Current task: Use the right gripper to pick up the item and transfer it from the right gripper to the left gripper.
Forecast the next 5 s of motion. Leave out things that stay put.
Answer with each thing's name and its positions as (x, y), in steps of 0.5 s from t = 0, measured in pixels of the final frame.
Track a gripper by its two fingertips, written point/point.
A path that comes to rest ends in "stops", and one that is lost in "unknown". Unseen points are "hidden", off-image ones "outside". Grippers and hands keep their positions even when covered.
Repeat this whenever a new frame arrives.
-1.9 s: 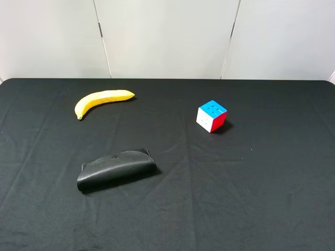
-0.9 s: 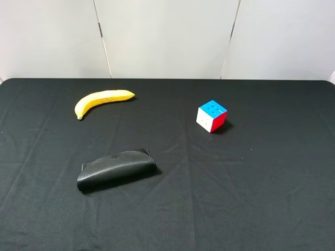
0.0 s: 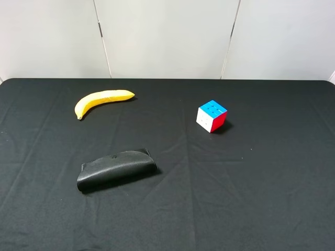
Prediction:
right gripper: outside outside outside outside (239, 106)/(264, 104) (227, 103)/(253, 96) (210, 98)/(238, 85) (209, 113)/(237, 101) (205, 115)/(233, 103) (202, 119)/(229, 108) (201, 123)/(225, 111)

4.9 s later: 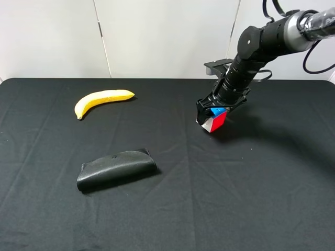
Rubik's cube: (212, 116) (212, 115) (214, 106) (217, 95) (214, 90) (202, 93) (161, 110) (157, 103) (156, 95) (157, 85) (161, 73)
right gripper: (200, 124)/(226, 111) (203, 122)/(222, 111) (204, 113)/(223, 102) (206, 102)/(226, 91) (203, 97)/(224, 85) (190, 101)/(213, 88) (149, 121)/(174, 105) (144, 114)/(170, 98) (142, 106)/(170, 90) (142, 95)/(172, 80) (146, 83)/(176, 69)

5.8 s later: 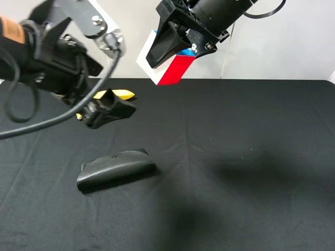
Rubik's cube: (166, 56) (167, 54) (166, 51) (164, 46) (164, 48) (164, 49) (161, 54) (161, 55) (161, 55) (161, 56) (161, 58)
left gripper: (134, 110)/(102, 69) (163, 83)/(128, 45) (176, 69)/(141, 33) (172, 63)/(149, 37) (172, 64)/(149, 38) (172, 65)/(149, 39) (168, 71)/(147, 45) (168, 72)/(147, 47) (168, 72)/(147, 47) (168, 73)/(146, 47) (167, 75)/(146, 49)
right gripper: (150, 65)/(181, 53) (151, 61)/(182, 50) (151, 58)/(182, 48) (148, 52)/(179, 44) (148, 53)/(179, 45) (139, 40)/(182, 62) (145, 2)/(191, 22) (194, 1)/(236, 14) (257, 27)/(292, 25) (300, 50)/(331, 38) outside

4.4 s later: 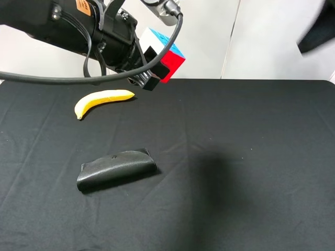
Rubik's cube: (161, 55) (161, 58) (160, 60) (159, 61) (159, 62) (143, 66) (115, 72) (73, 75) (33, 95) (30, 129) (37, 139)
left gripper: (168, 72)/(147, 47) (167, 74)/(146, 49) (166, 76)/(146, 51) (166, 78)/(145, 53) (165, 79)/(144, 53) (148, 82)/(130, 56) (120, 88)/(106, 61) (81, 89)/(70, 62) (44, 105)/(36, 81) (42, 138)/(32, 117) (49, 147)/(37, 128)

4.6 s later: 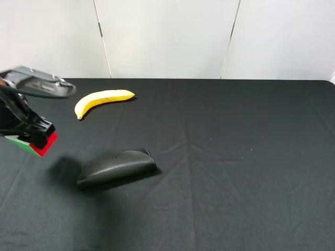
Rubik's cube: (31, 136) (38, 139) (44, 142) (52, 145) (55, 146) stops
left gripper: (44, 145)/(32, 125) (50, 148)/(38, 129) (56, 151)/(43, 132) (64, 149)/(42, 128) (54, 133)/(25, 108) outside outside outside outside outside outside

